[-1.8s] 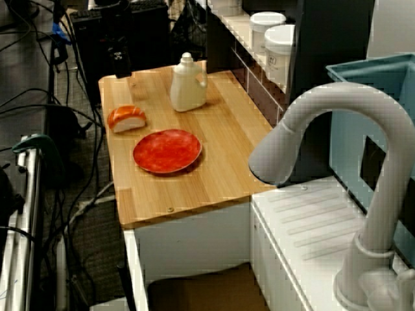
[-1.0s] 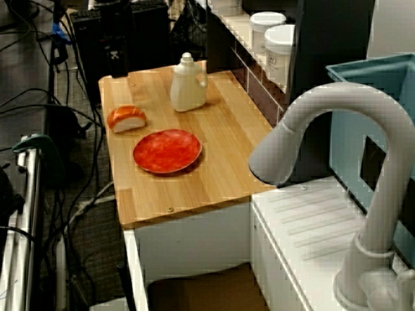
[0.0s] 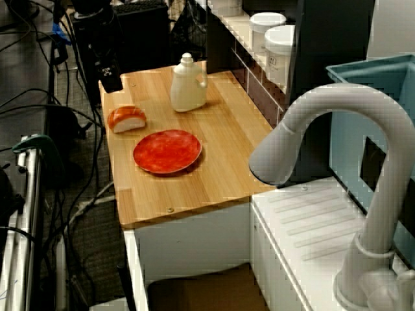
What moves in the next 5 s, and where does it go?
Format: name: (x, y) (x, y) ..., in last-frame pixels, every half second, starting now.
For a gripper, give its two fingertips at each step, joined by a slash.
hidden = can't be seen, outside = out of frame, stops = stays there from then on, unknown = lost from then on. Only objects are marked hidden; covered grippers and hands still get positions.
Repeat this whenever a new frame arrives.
salmon sushi toy: (126, 119) (126, 119) (126, 119) (126, 119) (129, 117) (131, 114) (132, 112) (133, 106) (132, 83) (131, 81) (133, 95)
black robot gripper: (114, 91)/(116, 75) (123, 96)/(124, 79) (123, 107)/(124, 89) (124, 115)/(124, 96) (124, 116)/(124, 98) (124, 116)/(124, 99) (129, 118)/(129, 102) (132, 115)/(132, 101) (125, 90)/(130, 78) (119, 86)/(129, 74) (119, 100)/(132, 87)

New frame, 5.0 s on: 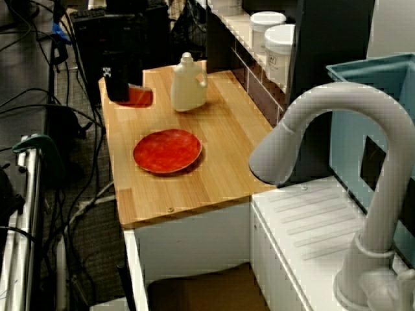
salmon sushi toy: (133, 95) (138, 113) (140, 126) (142, 138) (152, 144) (159, 145) (154, 144) (158, 147) (166, 149) (169, 150) (170, 150)
black robot gripper: (119, 100)/(132, 87) (123, 117)/(141, 104) (125, 129)/(143, 116) (126, 141)/(145, 129) (137, 147)/(155, 134) (144, 146)/(161, 135) (139, 144)/(158, 134) (143, 146)/(162, 136) (152, 149)/(170, 139) (157, 148)/(174, 138) (158, 147)/(174, 137)

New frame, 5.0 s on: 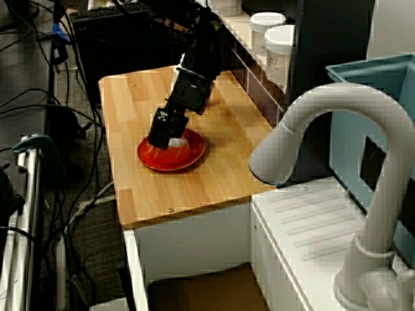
black robot gripper: (158, 147)/(174, 137) (154, 146)/(171, 136) (148, 139)/(163, 133) (143, 143)/(159, 135) (138, 145)/(156, 137) (143, 147)/(160, 138) (148, 145)/(163, 136) (150, 143)/(164, 134) (147, 146)/(162, 136) (146, 149)/(161, 139) (147, 151)/(162, 141)

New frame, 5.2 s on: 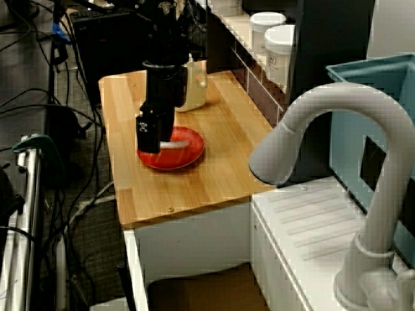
black robot gripper: (148, 152)/(163, 141) (150, 151)/(164, 138) (152, 151)/(166, 135) (152, 149)/(165, 132) (147, 128)/(158, 120) (149, 103)/(158, 92) (147, 82)/(154, 70) (154, 70)/(161, 58) (164, 69)/(171, 57) (171, 76)/(177, 62) (178, 87)/(184, 72)

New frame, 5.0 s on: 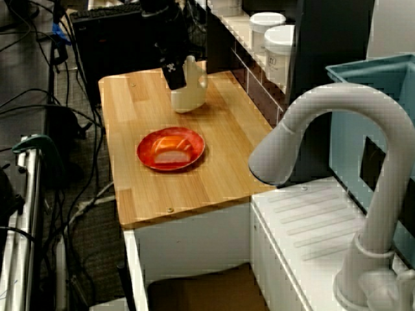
cream plastic jug: (189, 87) (201, 102) (213, 118) stops
black robot gripper: (178, 87)/(184, 72) (181, 90)/(185, 74) (184, 93)/(187, 76) (186, 95)/(188, 79) (188, 104)/(190, 86) (174, 107)/(179, 92) (154, 124)/(164, 107) (153, 139)/(163, 118) (159, 151)/(167, 128) (165, 164)/(171, 137) (164, 159)/(169, 136)

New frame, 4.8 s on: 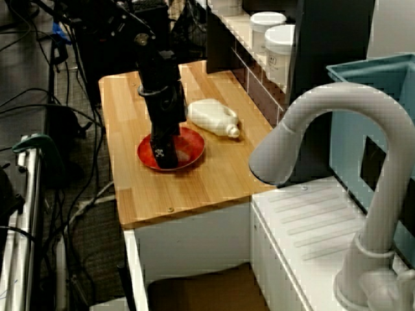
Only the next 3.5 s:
salmon sushi toy: (171, 149) (164, 134) (160, 89) (159, 55) (158, 54) (158, 75) (152, 91) (150, 97)
black robot gripper: (167, 167)/(172, 143) (158, 147)/(164, 127) (157, 103)/(162, 84) (157, 69)/(160, 51) (156, 68)/(159, 51) (157, 89)/(159, 70) (157, 94)/(159, 75) (155, 92)/(158, 75)

